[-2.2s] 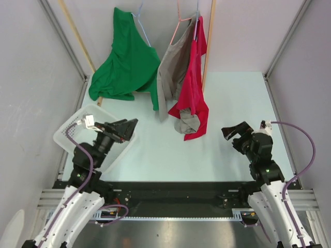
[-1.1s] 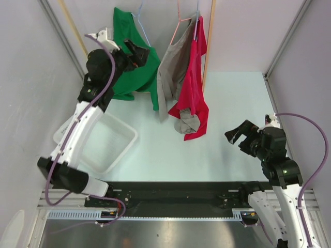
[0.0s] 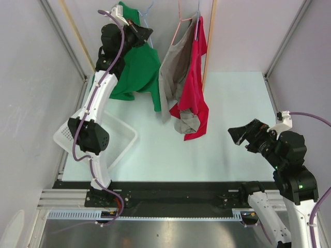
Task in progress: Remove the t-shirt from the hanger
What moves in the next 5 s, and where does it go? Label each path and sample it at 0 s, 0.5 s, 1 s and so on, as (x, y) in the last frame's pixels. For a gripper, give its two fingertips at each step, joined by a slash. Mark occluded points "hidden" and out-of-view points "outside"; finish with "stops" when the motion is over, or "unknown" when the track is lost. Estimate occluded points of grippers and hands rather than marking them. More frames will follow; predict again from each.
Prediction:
green t-shirt: (130, 66) (130, 66) (129, 66) (134, 102) (145, 124) (141, 122) (141, 125) (149, 129) (156, 130) (154, 126) (153, 129)
blue wire hanger: (142, 27) (139, 29) (136, 31) (140, 76) (151, 97) (136, 94) (128, 95) (137, 97) (149, 99) (153, 106) (160, 115)
robot's left gripper: (151, 30)/(151, 30) (150, 28)/(150, 28) (143, 38)/(143, 38) (147, 92)/(147, 92) (152, 104)/(152, 104) (143, 99)/(143, 99) (126, 91)/(126, 91) (134, 89)/(134, 89) (148, 87)/(148, 87) (150, 94)/(150, 94) (161, 108)/(161, 108)
robot's right gripper: (230, 129)/(245, 134) (229, 129)/(244, 134) (227, 130)/(241, 134) (212, 131)/(224, 134) (161, 157)/(175, 148) (157, 154)/(159, 152) (167, 159)/(167, 159) (185, 162)/(185, 162) (186, 149)/(186, 149) (171, 148)/(188, 145) (162, 158)/(177, 148)

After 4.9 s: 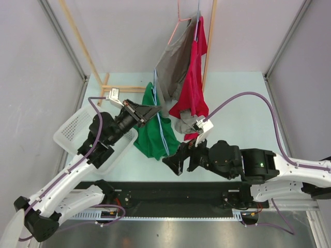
blue wire hanger: (160, 114) (159, 119) (155, 123) (157, 125) (146, 103) (129, 66) (116, 37) (116, 23) (118, 24) (123, 26) (134, 32)
robot's left gripper: (160, 107)/(160, 107) (165, 116)/(165, 116) (163, 122)/(164, 119) (148, 133)/(152, 130) (130, 147)/(134, 149) (122, 152)/(128, 155) (111, 151)/(119, 156) (107, 151)/(115, 157) (105, 151)/(114, 157) (110, 150)/(120, 155) (128, 155)/(141, 159)
robot's right gripper: (164, 158)/(178, 148) (159, 155)/(169, 149) (172, 152)/(172, 152) (179, 154)/(179, 154) (163, 128)/(163, 128) (140, 96)/(140, 96) (127, 68)/(127, 68) (127, 53)/(127, 53) (123, 54)/(123, 54) (118, 62)/(132, 66) (134, 77)/(154, 79)

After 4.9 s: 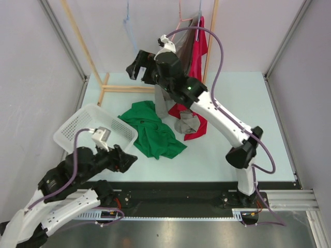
green t-shirt: (153, 131) (153, 131) (153, 131) (153, 132) (154, 128) (127, 109) (103, 124) (104, 140) (104, 145) stops
blue wire hanger: (131, 30) (138, 35) (135, 35) stops
robot's left gripper: (125, 153)/(137, 157) (136, 149)/(151, 152) (151, 136)/(169, 134) (146, 140)/(160, 132) (154, 128)/(154, 128) (125, 101)/(125, 101) (86, 106)/(86, 106) (82, 134)/(98, 121) (113, 129)/(126, 123) (137, 144)/(144, 145) (147, 153)/(153, 157)
robot's right gripper: (128, 69)/(147, 73) (164, 102)/(184, 102) (201, 111)/(219, 112) (223, 117)/(239, 118) (226, 125)/(241, 125) (228, 128)/(243, 127) (219, 126)/(233, 125) (204, 127)/(220, 126) (189, 107)/(209, 108) (193, 66)/(210, 70) (181, 57)/(196, 61)

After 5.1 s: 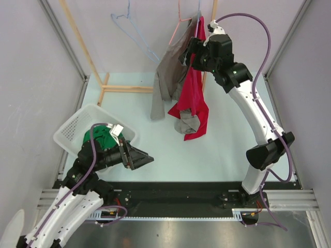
red t-shirt: (194, 88) (194, 86) (194, 84) (193, 83) (194, 82) (195, 81) (201, 91) (208, 120) (207, 133) (198, 133) (190, 126)
blue wire hanger: (134, 35) (134, 35) (134, 35) (132, 36) (137, 34) (134, 35) (132, 33) (132, 31) stops
blue wire hanger: (196, 35) (194, 34) (193, 33) (190, 33) (192, 34) (195, 36) (209, 59) (207, 96) (201, 110) (190, 116) (172, 114)
robot's left gripper: (148, 154)/(153, 158) (150, 156)/(156, 160) (149, 155)/(156, 160) (149, 155)/(156, 159) (147, 154)/(155, 158) (147, 153)/(155, 158) (157, 141)/(163, 146) (190, 103)/(201, 111) (197, 90)/(212, 97) (196, 105)/(196, 105) (164, 94)/(165, 94)
robot's right gripper: (181, 57)/(195, 61) (184, 57)/(189, 58) (188, 56)/(188, 56) (187, 56)/(187, 56) (191, 57)/(191, 57) (193, 56)/(194, 56) (211, 87)/(211, 87) (215, 122)/(215, 122) (211, 134)/(211, 134) (205, 141)/(205, 141) (199, 142)/(210, 137)

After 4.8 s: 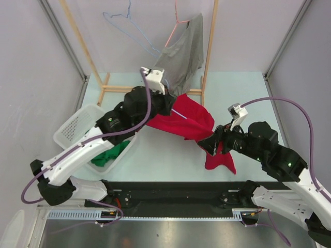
red t-shirt: (191, 126) (188, 126) (178, 128) (176, 136) (176, 143) (177, 145) stops
blue wire hanger: (131, 30) (129, 29) (127, 28) (125, 28) stops
blue wire hanger: (176, 113) (165, 117) (145, 118) (156, 119) (163, 122) (161, 128) (155, 137) (156, 142) (163, 143) (202, 133) (214, 112)
robot's left gripper: (174, 98)/(175, 98) (155, 95)/(156, 95) (119, 106)/(119, 106) (127, 104)/(127, 103) (157, 97)/(157, 97) (151, 101)/(151, 101) (148, 111)/(148, 111) (156, 119)/(157, 119) (153, 120)/(162, 124) (132, 120)/(149, 125) (144, 133)/(158, 138)
robot's right gripper: (198, 142)/(209, 136) (213, 138)/(213, 138) (237, 135)/(237, 135) (228, 136)/(228, 136) (201, 142)/(212, 143) (207, 140)/(222, 141) (204, 145)/(213, 137) (178, 165)/(187, 155) (181, 167)/(186, 162) (208, 158)/(214, 155) (207, 141)/(214, 139)

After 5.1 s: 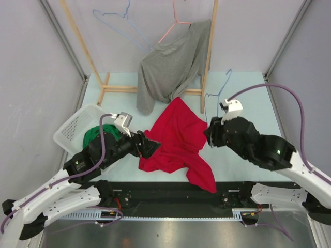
blue wire hanger: (215, 106) (203, 80) (200, 55) (203, 38) (205, 32) (206, 31) (208, 34) (208, 38) stops
robot's left gripper: (147, 137)/(161, 142) (151, 144)/(162, 150) (152, 144)/(163, 151) (153, 144)/(164, 153) (152, 144)/(164, 153) (153, 145)/(165, 154) (153, 143)/(166, 152) (156, 145)/(171, 152) (175, 146)/(190, 155) (177, 146)/(189, 154) (181, 146)/(182, 146)
robot's right gripper: (205, 132)/(212, 130) (195, 106)/(202, 103) (192, 84)/(199, 81) (194, 69)/(201, 66) (195, 61)/(202, 58) (196, 60)/(203, 57) (193, 70)/(213, 66) (227, 101)/(248, 106) (224, 133)/(242, 136) (228, 141)/(245, 145) (231, 143)/(248, 147)

